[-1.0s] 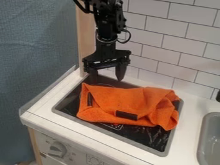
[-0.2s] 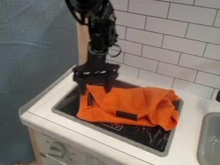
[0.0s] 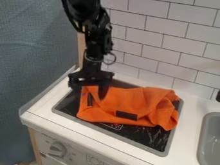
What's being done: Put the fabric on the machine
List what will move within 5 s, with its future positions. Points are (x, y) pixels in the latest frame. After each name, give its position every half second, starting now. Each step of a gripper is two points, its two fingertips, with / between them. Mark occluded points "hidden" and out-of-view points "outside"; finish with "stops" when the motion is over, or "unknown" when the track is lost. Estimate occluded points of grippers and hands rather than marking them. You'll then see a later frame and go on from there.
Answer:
orange cloth: (129, 106) (129, 106) (129, 106) (128, 107) (128, 107) (132, 106) (136, 106) (141, 106) (144, 106) stops
black robot gripper: (77, 101)/(101, 100) (76, 108)/(100, 106) (85, 107)/(97, 107) (86, 107)/(95, 107) (88, 106)/(93, 106) (102, 100)/(107, 99) (115, 93)/(120, 92) (139, 97)/(145, 96) (157, 106)/(164, 104) (155, 111)/(165, 109) (148, 116)/(170, 112)

